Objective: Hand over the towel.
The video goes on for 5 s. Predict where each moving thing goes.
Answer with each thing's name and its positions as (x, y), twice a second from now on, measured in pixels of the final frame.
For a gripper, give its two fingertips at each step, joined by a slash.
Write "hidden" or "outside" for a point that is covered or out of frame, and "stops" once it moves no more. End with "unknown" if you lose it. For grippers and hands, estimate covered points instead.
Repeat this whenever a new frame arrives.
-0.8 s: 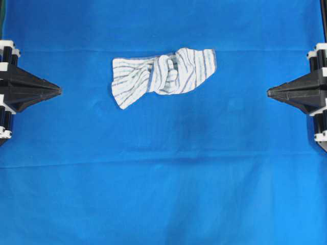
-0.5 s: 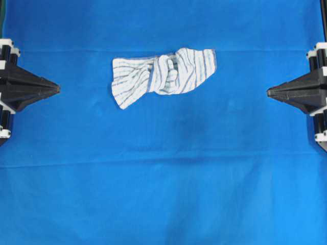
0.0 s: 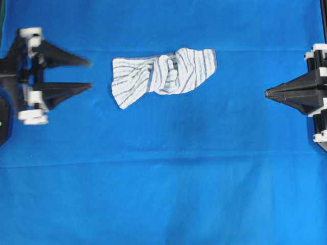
white towel with blue stripes: (162, 75) (162, 75) (162, 75) (158, 76) (148, 80) (137, 84) (129, 87) (124, 92) (119, 96) (115, 99) (121, 98)
robot's left gripper: (85, 60)/(85, 84) (137, 57)/(144, 92) (154, 68)/(163, 97) (155, 79)/(156, 83) (152, 56)/(153, 61) (125, 66)/(125, 73) (124, 69)/(125, 76) (124, 74)/(124, 81) (124, 75)/(124, 82) (124, 79)/(124, 86) (124, 77)/(124, 89)
robot's right gripper: (263, 107)/(262, 95) (260, 108)/(259, 96) (258, 109)/(256, 98) (257, 110)/(256, 98) (257, 111)/(256, 99) (257, 111)/(256, 99) (254, 111)/(253, 99) (197, 117)/(196, 72) (126, 124)/(127, 80) (114, 115)/(115, 90) (115, 109)/(115, 96)

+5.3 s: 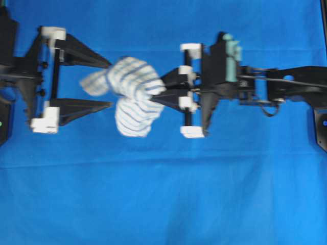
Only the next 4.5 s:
white towel with blue stripes: (129, 94) (190, 88) (181, 100) (171, 112) (170, 112) (168, 113) stops
robot's left gripper: (109, 58)/(106, 107) (74, 55)/(70, 105) (77, 56)/(73, 105) (82, 59)/(79, 107) (86, 60)/(82, 108) (86, 60)/(82, 108) (86, 61)/(82, 108) (86, 62)/(83, 109) (49, 64)/(43, 110) unknown
robot's right gripper: (135, 108)/(135, 94) (197, 101)/(196, 86) (181, 108)/(181, 95) (166, 124)/(167, 114) (166, 124)/(166, 114) (162, 131)/(165, 98) (182, 112)/(183, 70) (214, 109)/(214, 64) (264, 103)/(263, 55) unknown

